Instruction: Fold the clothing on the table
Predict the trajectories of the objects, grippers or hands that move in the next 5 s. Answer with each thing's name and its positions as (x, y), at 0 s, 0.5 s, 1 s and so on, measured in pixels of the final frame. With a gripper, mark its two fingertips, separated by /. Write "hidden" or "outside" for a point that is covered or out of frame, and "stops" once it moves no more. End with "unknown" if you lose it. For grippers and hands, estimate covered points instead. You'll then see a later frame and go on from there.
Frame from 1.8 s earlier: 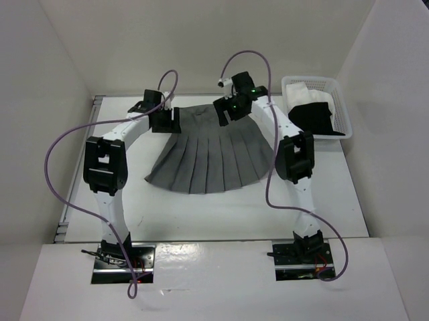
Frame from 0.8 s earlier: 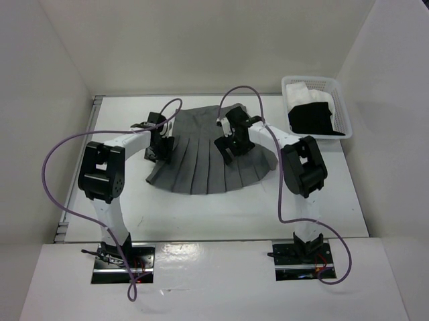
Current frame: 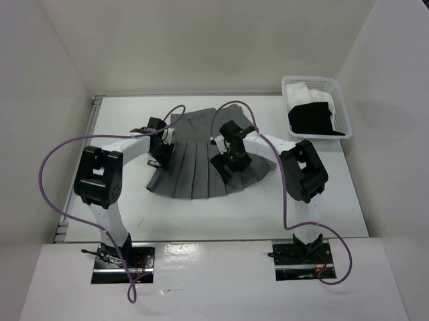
grey pleated skirt: (209, 156) (210, 156) (210, 157) (210, 157) (210, 157) (215, 161) (198, 149) (178, 153) (176, 154) (174, 157) (174, 159)
robot's left gripper: (160, 168)/(168, 170) (159, 145)/(175, 147) (164, 124)/(174, 126) (164, 118)/(172, 120) (168, 120)/(175, 121) (182, 121)/(182, 121) (180, 97)/(180, 97) (164, 141)/(164, 141) (141, 150)/(141, 150) (136, 166)/(136, 166) (137, 168)/(137, 168)
robot's right gripper: (226, 182)/(240, 171) (220, 169)/(234, 157) (223, 167)/(236, 154) (221, 158)/(234, 145) (222, 160)/(236, 147) (222, 161)/(236, 148) (224, 150)/(239, 138) (225, 144)/(239, 133) (209, 141)/(223, 130) (189, 140)/(201, 128) (191, 147)/(202, 136)

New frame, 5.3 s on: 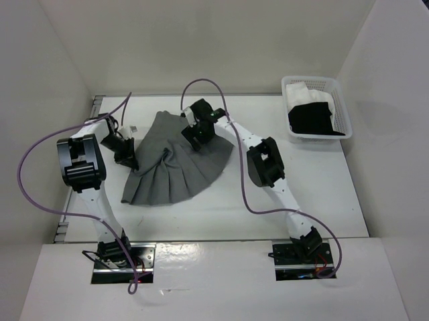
grey pleated skirt: (174, 160) (191, 176) (199, 180) (203, 181) (209, 183) (212, 183) (212, 183) (212, 183) (211, 177) (209, 153) (206, 123)
robot's left gripper: (139, 168)/(139, 168) (146, 164)/(146, 164) (156, 162)/(156, 162) (162, 159)/(162, 159) (170, 161)/(170, 161) (172, 161)/(172, 161) (172, 162)/(172, 162) (172, 162)/(172, 162) (172, 161)/(172, 161) (167, 101)/(167, 101) (169, 86)/(169, 86)
robot's right gripper: (196, 150)/(208, 140) (219, 171)/(233, 159) (229, 187)/(242, 174) (205, 141)/(218, 129) (218, 133)/(231, 126) (227, 137)/(240, 131) (229, 138)/(240, 133) (227, 136)/(232, 134) (226, 135)/(227, 134) (234, 100)/(235, 100) (246, 89)/(248, 88)

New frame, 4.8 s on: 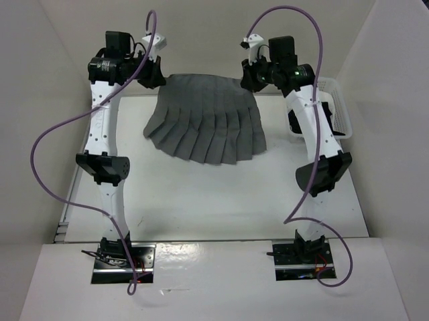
grey pleated skirt: (207, 118) (203, 132) (199, 179) (202, 174) (198, 162) (196, 150) (192, 166) (189, 186) (186, 196) (181, 197) (179, 198)
robot's left gripper: (166, 82)/(166, 82) (155, 95)/(155, 95) (151, 125)/(151, 125) (170, 123)/(170, 123) (167, 100)/(167, 100) (171, 104)/(171, 104) (155, 119)/(155, 119) (151, 154)/(151, 154) (147, 161)/(147, 161) (142, 161)/(144, 162) (132, 160)/(137, 163)
robot's right gripper: (241, 85)/(243, 84) (253, 99)/(254, 97) (241, 121)/(241, 119) (227, 129)/(228, 128) (231, 112)/(233, 111) (224, 110)/(225, 109) (224, 135)/(225, 134) (218, 169)/(218, 168) (209, 190)/(209, 189) (199, 207)/(199, 206) (196, 222)/(194, 214)

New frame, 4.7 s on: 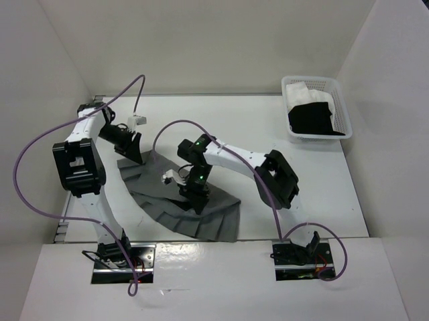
grey pleated skirt: (180, 198) (179, 198) (179, 197) (180, 195) (199, 168) (197, 157) (192, 150) (194, 149) (194, 151) (194, 153) (195, 155)
robot's left gripper: (137, 160)/(142, 163) (131, 160)/(137, 162) (136, 169)/(144, 170) (132, 165)/(142, 167) (135, 157)/(144, 158) (139, 156)/(148, 158) (144, 155)/(153, 157) (140, 141)/(148, 143) (147, 142)/(152, 143) (149, 158)/(154, 158) (154, 167)/(154, 167)
robot's right gripper: (198, 215)/(196, 210) (198, 218)/(195, 208) (204, 213)/(208, 200) (202, 207)/(210, 197) (224, 165)/(236, 152) (214, 151)/(223, 134) (199, 131)/(209, 115) (232, 140)/(243, 127) (241, 148)/(253, 136) stops

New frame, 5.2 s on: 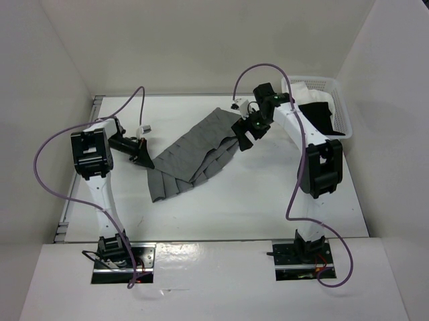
robot's right gripper: (242, 149)/(254, 138) (248, 129)/(258, 123) (237, 136)/(245, 132) (238, 134)/(245, 131) (227, 136)/(232, 133) (228, 139)/(229, 139) (237, 135)/(242, 134) (235, 136)/(243, 135) (233, 132)/(242, 131) (235, 134)/(235, 134) (236, 118)/(237, 117)

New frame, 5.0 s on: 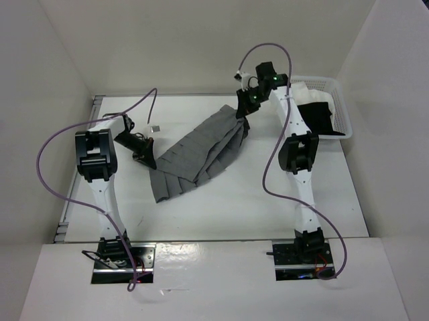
grey pleated skirt: (199, 155) (194, 158) (200, 154) (201, 154) (201, 155) (200, 157) (198, 159) (195, 163) stops
robot's left gripper: (156, 168)/(156, 168) (157, 160)/(157, 160) (157, 163)/(157, 163) (156, 165)/(156, 165) (156, 166)/(156, 166) (155, 171)/(155, 171) (154, 167)/(154, 167) (150, 158)/(150, 158) (149, 157)/(149, 157) (150, 159)/(150, 159) (150, 161)/(150, 161)
robot's right gripper: (236, 118)/(237, 117) (200, 133)/(201, 132) (241, 118)/(242, 118) (248, 124)/(262, 115) (223, 117)/(238, 106) (227, 133)/(240, 123) (229, 135)/(242, 126) (231, 158)/(245, 146) (226, 141)/(241, 128) (252, 135)/(265, 129) (250, 153)/(260, 149)

